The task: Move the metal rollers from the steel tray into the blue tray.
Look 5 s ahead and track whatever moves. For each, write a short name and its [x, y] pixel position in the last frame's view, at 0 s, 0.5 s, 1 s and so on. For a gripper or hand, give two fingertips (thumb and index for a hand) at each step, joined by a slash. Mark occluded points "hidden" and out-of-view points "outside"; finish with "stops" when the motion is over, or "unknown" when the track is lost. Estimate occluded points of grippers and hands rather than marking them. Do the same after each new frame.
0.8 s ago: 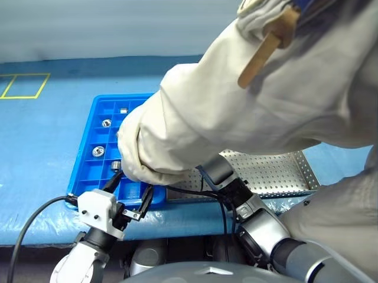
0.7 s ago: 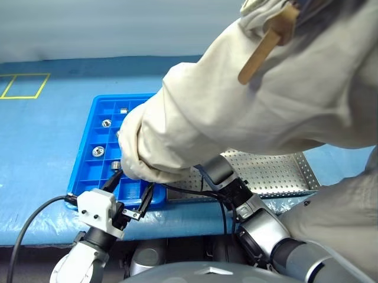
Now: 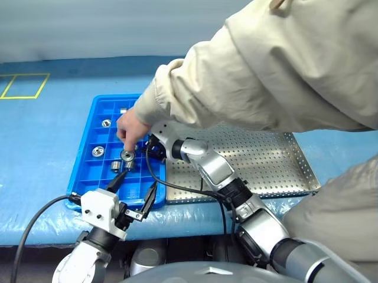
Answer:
metal roller: [128, 155] [128, 139] [132, 155] [147, 168] [151, 170] stops
metal roller: [130, 166] [130, 166] [130, 166] [130, 166] hidden hidden hidden hidden hidden [156, 156] [206, 138]
human hand: [129, 152]/[124, 149] [128, 136]/[124, 133] [132, 158]/[127, 153] [133, 165]/[128, 162] [132, 169]/[127, 166] [132, 171]/[126, 167] [132, 170]/[126, 168] [133, 171]/[127, 167] [130, 172]/[130, 166] [153, 159]/[157, 152] [216, 143]/[213, 135]

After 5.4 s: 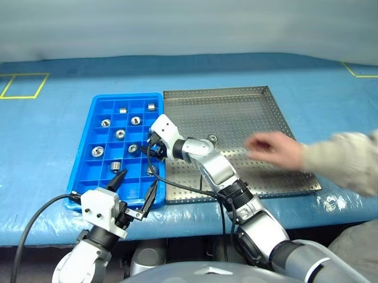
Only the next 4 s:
metal roller: [151, 170] [147, 172] [142, 174] [140, 175] [141, 175] [143, 174] hidden hidden [149, 172]
metal roller: [212, 140] [201, 141] [197, 142] [188, 138] [173, 128] [146, 138] [135, 170] [131, 185] [124, 196]
left gripper: [127, 169]/[158, 179] [124, 159]/[154, 171] [137, 157]/[165, 171] [138, 156]/[165, 169] [123, 157]/[152, 167] [105, 170]/[138, 176] [102, 188]/[137, 191] [106, 179]/[139, 186] [109, 161]/[141, 172]
right gripper: [138, 149]/[140, 146] [160, 113]/[162, 110] [178, 134]/[185, 128] [178, 140]/[187, 132] [164, 133]/[173, 124] [141, 145]/[150, 133] [133, 180]/[141, 164] [138, 176]/[148, 155] [152, 157]/[165, 134]

